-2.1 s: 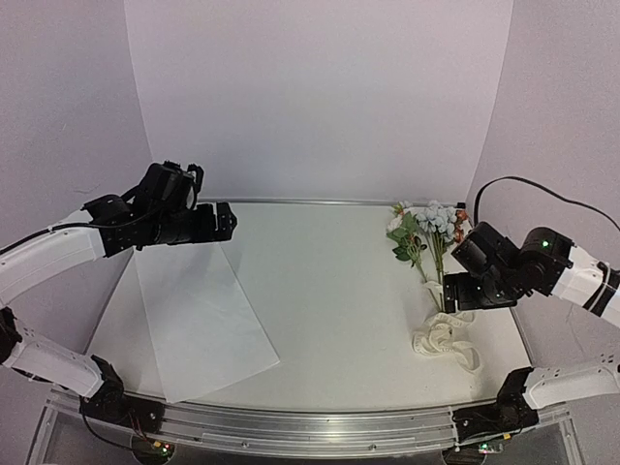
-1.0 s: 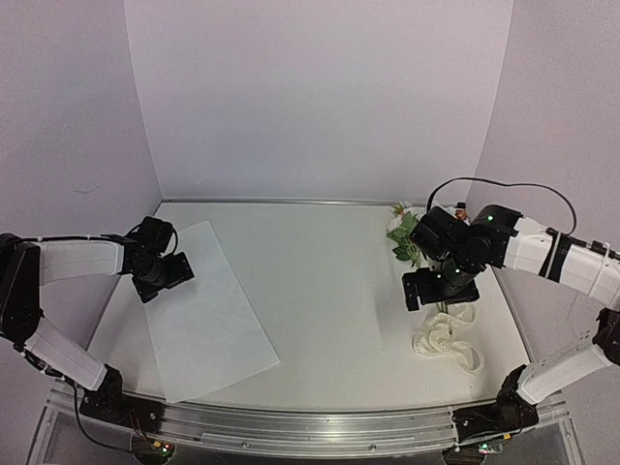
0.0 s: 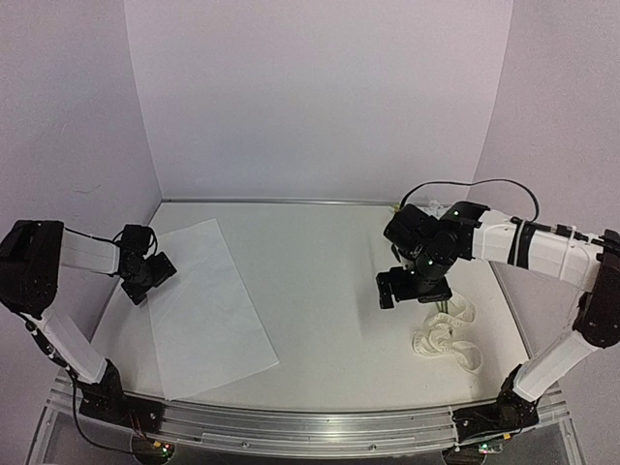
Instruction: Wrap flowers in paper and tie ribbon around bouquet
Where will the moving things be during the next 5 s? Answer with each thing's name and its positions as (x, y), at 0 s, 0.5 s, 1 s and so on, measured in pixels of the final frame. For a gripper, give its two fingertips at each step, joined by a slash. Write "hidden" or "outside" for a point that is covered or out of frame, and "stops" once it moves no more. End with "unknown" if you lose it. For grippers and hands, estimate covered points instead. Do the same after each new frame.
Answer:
white wrapping paper: (204, 307) (223, 304) (237, 303) (245, 305) (254, 307) stops
left gripper: (175, 271)/(137, 304) (202, 265)/(159, 290) (214, 264)/(170, 287) (211, 263)/(175, 285) (201, 262)/(177, 281) (202, 254)/(183, 272) (209, 272)/(190, 291) (211, 299)/(193, 319) (214, 321)/(198, 339) (219, 332)/(202, 349) (225, 337)/(206, 353)
right gripper: (385, 308)/(422, 301) (351, 308)/(386, 301) (327, 311)/(364, 310) (315, 321)/(351, 324) (313, 331)/(349, 335) (311, 334)/(347, 337) (310, 337)/(344, 341) (311, 343)/(339, 350) (309, 348)/(330, 356) stops

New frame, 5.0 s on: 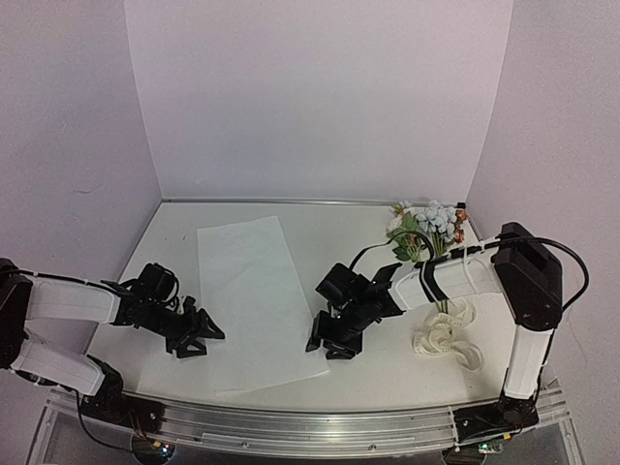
white wrapping paper: (258, 305) (256, 305) (253, 306) (251, 306) (255, 307) (259, 309) (263, 310) (260, 312) (257, 315) (254, 318) (282, 316)
left gripper: (225, 337)/(206, 353) (222, 339)/(206, 351) (218, 342)/(206, 349) (215, 345)/(206, 347) (214, 342)/(206, 345) (213, 339)/(205, 343) (213, 335)/(204, 341) (212, 325)/(199, 339) (211, 313)/(193, 336) (209, 302)/(187, 333) (238, 300)/(219, 325)
right gripper: (307, 351)/(326, 357) (305, 351)/(327, 357) (303, 352)/(328, 357) (302, 353)/(328, 357) (282, 360)/(303, 365) (259, 369)/(274, 374) (237, 377)/(244, 383) (244, 364)/(250, 370) (253, 349)/(259, 355) (262, 334)/(268, 340) (303, 318)/(311, 324)

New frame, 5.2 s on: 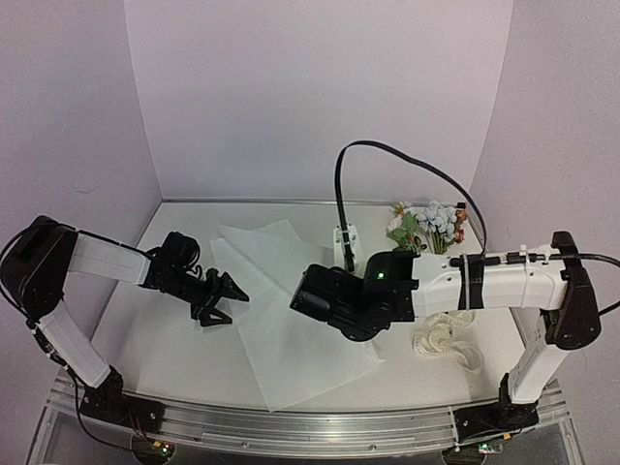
white wrapping paper: (293, 316) (307, 316) (311, 319) (306, 311) (298, 302) (289, 293) (279, 288) (273, 292) (254, 305) (245, 309) (240, 308)
left gripper: (249, 299)/(232, 322) (261, 289)/(247, 309) (277, 291)/(263, 308) (266, 279)/(251, 294) (250, 265)/(235, 278) (239, 247)/(221, 259) (262, 234)/(239, 244) (310, 259)/(286, 265) (304, 310)/(282, 312) (283, 315)/(260, 319) (250, 296)/(226, 305)
right gripper: (320, 312)/(327, 318) (336, 306)/(344, 311) (354, 306)/(362, 311) (357, 325)/(365, 330) (359, 348)/(366, 351) (358, 350)/(376, 352) (362, 313)/(395, 314) (375, 288)/(400, 292) (376, 286)/(402, 289) (362, 295)/(389, 303) (337, 313)/(365, 328)

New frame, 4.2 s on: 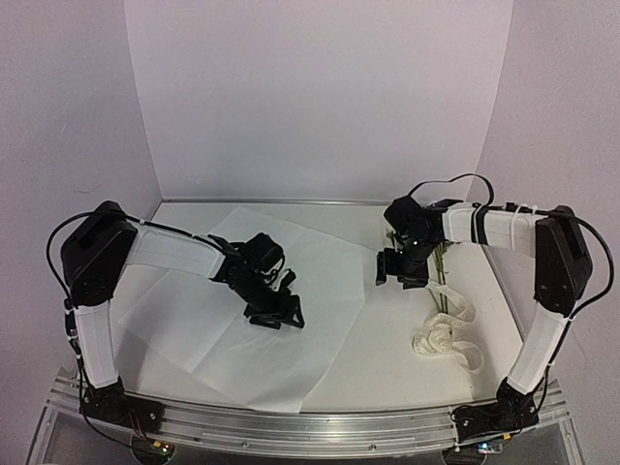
white wrapping paper: (248, 309) (243, 309) (239, 308) (235, 308) (247, 304) (272, 298) (283, 297) stops
left gripper: (302, 326)/(280, 327) (270, 308)/(247, 313) (237, 289)/(213, 299) (217, 277)/(193, 291) (229, 271)/(207, 284) (254, 259)/(233, 272) (267, 252)/(245, 264) (269, 244)/(246, 255) (278, 236)/(254, 247) (270, 245)/(246, 258) (269, 245)/(245, 258)
right gripper: (377, 285)/(403, 288) (352, 303)/(379, 313) (327, 320)/(356, 338) (306, 333)/(331, 357) (303, 339)/(316, 355) (320, 343)/(325, 349) (342, 332)/(357, 337) (368, 311)/(404, 315) (421, 286)/(450, 282) (441, 299)/(466, 300) (452, 309)/(470, 310)

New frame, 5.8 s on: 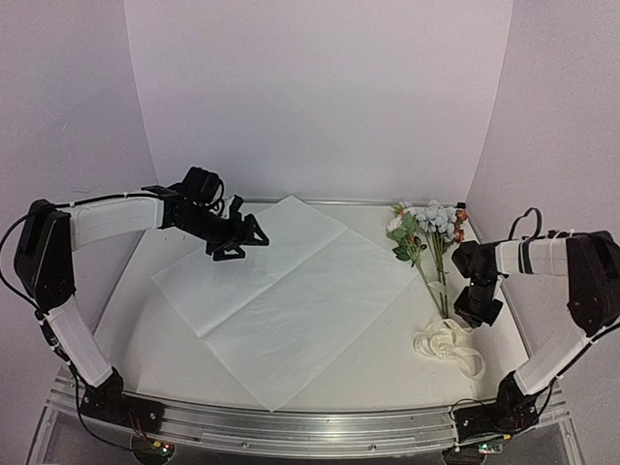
cream ribbon: (449, 341) (463, 348) (478, 356) stops
pale rose with green leaves: (410, 246) (410, 246) (410, 246) (410, 246) (410, 246) (411, 246) (417, 246) (436, 247) (431, 234) (372, 222) (312, 210)
light blue flower stem: (437, 238) (437, 238) (437, 238) (437, 238) (437, 238) (437, 238) (437, 239) (446, 240) (441, 229) (381, 215) (322, 201)
left gripper: (268, 243)/(245, 256) (268, 242)/(244, 255) (267, 240)/(243, 254) (271, 231)/(246, 245) (274, 225)/(249, 240) (274, 224)/(250, 238) (274, 224)/(250, 239) (274, 228)/(250, 243) (277, 226)/(254, 244) (281, 224)/(264, 243) (285, 222)/(274, 241)
right gripper: (469, 325)/(475, 326) (472, 318)/(487, 322) (476, 311)/(501, 316) (438, 291)/(468, 295) (418, 280)/(448, 285) (420, 282)/(446, 288) (423, 284)/(437, 287) (426, 284)/(431, 285) (425, 269)/(429, 271) (368, 257)/(372, 261) (312, 246)/(315, 251)

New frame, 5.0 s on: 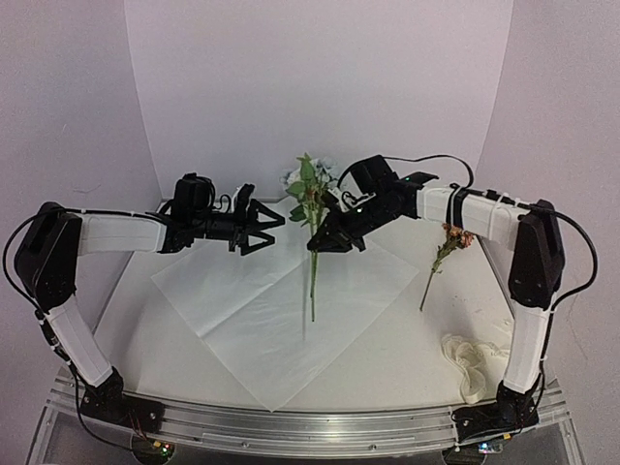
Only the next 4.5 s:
pale rose with green leaves: (308, 209) (279, 207) (272, 199) (274, 194) (279, 197) (280, 207) (281, 220) (280, 230) stops
light blue flower stem: (318, 200) (286, 199) (280, 192) (283, 186) (282, 190) (283, 202) (283, 215) (284, 223) stops
left gripper: (285, 222)/(275, 241) (286, 218)/(276, 237) (287, 219)/(278, 231) (287, 221)/(283, 226) (289, 222)/(285, 226) (289, 233)/(285, 237) (288, 246)/(284, 250) (288, 254)/(283, 258) (294, 235)/(277, 248) (282, 212)/(257, 229)
right gripper: (308, 245)/(311, 250) (275, 240)/(278, 245) (267, 242)/(271, 247) (271, 247)/(283, 260) (331, 262)/(365, 265) (351, 281)/(386, 278) (356, 300)/(387, 295) (361, 313)/(390, 308) (374, 297)/(404, 294) (418, 259)/(450, 265)

